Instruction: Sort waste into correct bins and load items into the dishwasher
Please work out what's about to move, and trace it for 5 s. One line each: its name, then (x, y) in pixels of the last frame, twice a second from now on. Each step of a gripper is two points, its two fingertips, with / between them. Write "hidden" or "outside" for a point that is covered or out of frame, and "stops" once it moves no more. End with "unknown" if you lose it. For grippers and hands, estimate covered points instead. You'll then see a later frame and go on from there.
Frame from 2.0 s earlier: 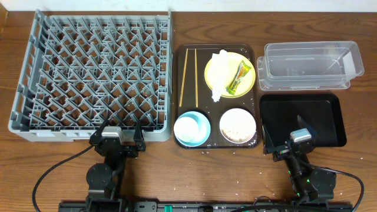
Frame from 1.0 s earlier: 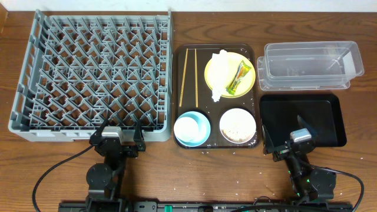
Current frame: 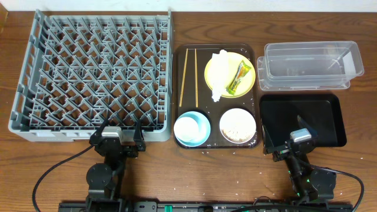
robot's left gripper: (109, 119)/(139, 121) (109, 119)/(139, 121) (109, 119)/(139, 121) (109, 119)/(139, 121) (113, 117)/(143, 121) (113, 108)/(144, 116) (129, 85)/(157, 95) (144, 85)/(168, 98) (145, 94)/(168, 100) (124, 84)/(154, 90) (125, 86)/(154, 92)
robot's right gripper: (264, 126)/(296, 117) (264, 126)/(296, 117) (264, 126)/(296, 117) (264, 126)/(296, 117) (261, 126)/(292, 115) (262, 119)/(293, 106) (251, 76)/(276, 67) (242, 74)/(262, 67) (217, 82)/(242, 73) (219, 83)/(242, 78) (218, 68)/(231, 67)

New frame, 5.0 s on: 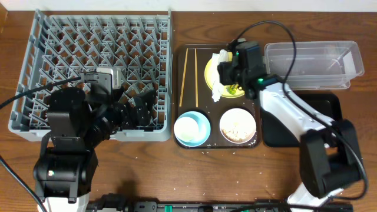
white paper napkin: (219, 75) (219, 75) (260, 72) (302, 69) (294, 68) stops
green and orange snack wrapper: (239, 78) (239, 78) (239, 78) (239, 78) (239, 78) hidden hidden (238, 58) (312, 44) (295, 69) (295, 69)
robot's right gripper: (218, 68)/(231, 67) (218, 76)/(219, 76) (234, 51)/(234, 51) (308, 56)/(309, 58) (293, 44)/(303, 54) (230, 65)/(245, 65) (234, 80)/(245, 80) (239, 64)/(239, 64) (300, 53)/(300, 53) (294, 49)/(310, 63) (235, 60)/(249, 59)

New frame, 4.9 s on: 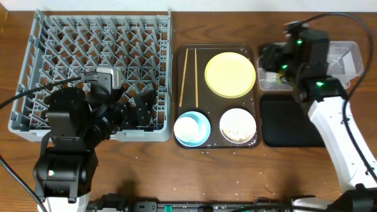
white cup: (187, 128) (187, 128) (187, 128) (190, 129) (196, 124) (196, 88) (193, 77) (193, 82) (169, 90) (125, 101) (92, 112)
robot's left gripper: (125, 86)/(154, 92) (125, 86)/(154, 92) (125, 87)/(154, 93) (125, 91)/(155, 96) (126, 91)/(155, 95) (148, 72)/(169, 76) (181, 78)/(188, 83) (184, 78)/(189, 85) (174, 78)/(180, 83) (113, 104)/(126, 93) (78, 121)/(93, 106)
robot's right gripper: (252, 51)/(267, 53) (212, 82)/(225, 77) (203, 117)/(214, 110) (194, 126)/(200, 119) (203, 116)/(203, 116) (211, 60)/(211, 60) (195, 72)/(195, 72) (192, 74)/(192, 73) (215, 57)/(220, 49) (221, 64)/(227, 59) (215, 68)/(225, 62)

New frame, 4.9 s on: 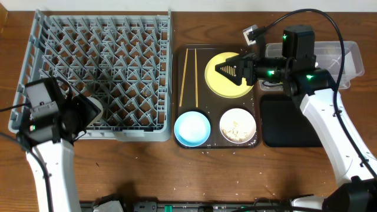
white cup: (90, 111) (98, 117) (100, 119) hidden hidden hidden hidden hidden hidden hidden hidden
white bowl: (237, 125) (237, 125) (237, 125) (237, 125) (237, 125) (237, 125) (239, 122) (253, 108) (272, 102) (280, 102) (281, 102)
robot's left gripper: (78, 120)/(93, 105) (85, 123)/(100, 108) (91, 113)/(112, 96) (124, 103)/(147, 103) (131, 103)/(155, 106) (131, 103)/(155, 106) (131, 102)/(155, 106) stops
robot's right gripper: (216, 67)/(226, 62) (213, 70)/(223, 64) (211, 91)/(225, 87) (207, 102)/(220, 97) (211, 113)/(223, 110) (217, 125)/(224, 124) (223, 128)/(223, 128) (230, 105)/(230, 105) (267, 96)/(267, 96) (280, 98)/(280, 98) (281, 95)/(281, 95)

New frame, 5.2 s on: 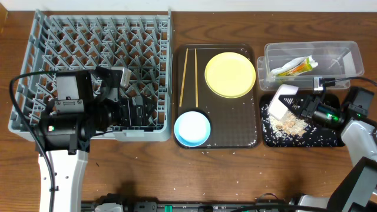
white bowl: (282, 102) (282, 98) (282, 97) (279, 95) (276, 95) (262, 100) (240, 118) (238, 114) (236, 113) stops
robot's left gripper: (131, 100)/(155, 103) (131, 100)/(155, 103) (131, 100)/(155, 103) (131, 99)/(155, 103) (131, 100)/(155, 103) (131, 100)/(155, 103) (131, 99)/(155, 103) (132, 96)/(155, 99) (137, 80)/(162, 81) (163, 64)/(191, 67) (182, 70)/(202, 75)
robot's right gripper: (280, 97)/(280, 97) (280, 96)/(280, 96) (280, 95)/(280, 95) (279, 94)/(279, 94) (276, 90)/(276, 90) (258, 95)/(258, 95) (224, 120)/(224, 120) (226, 110)/(243, 108) (263, 70)/(286, 75) (264, 68)/(292, 74) (264, 68)/(292, 74)

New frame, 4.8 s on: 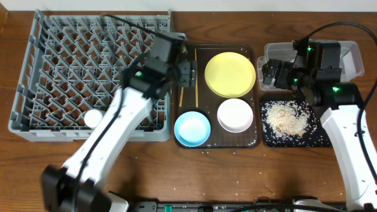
wooden chopstick: (196, 78) (196, 78) (196, 78) (194, 74) (182, 56) (169, 62) (161, 73) stops
robot's left gripper: (172, 66)/(195, 69) (189, 76)/(203, 80) (192, 85)/(200, 87) (195, 86)/(197, 86) (186, 66)/(187, 66) (158, 69)/(159, 69) (158, 77)/(164, 78) (186, 63)/(196, 65) (183, 72)/(193, 74) (182, 78)/(191, 80) (189, 81)/(198, 83)

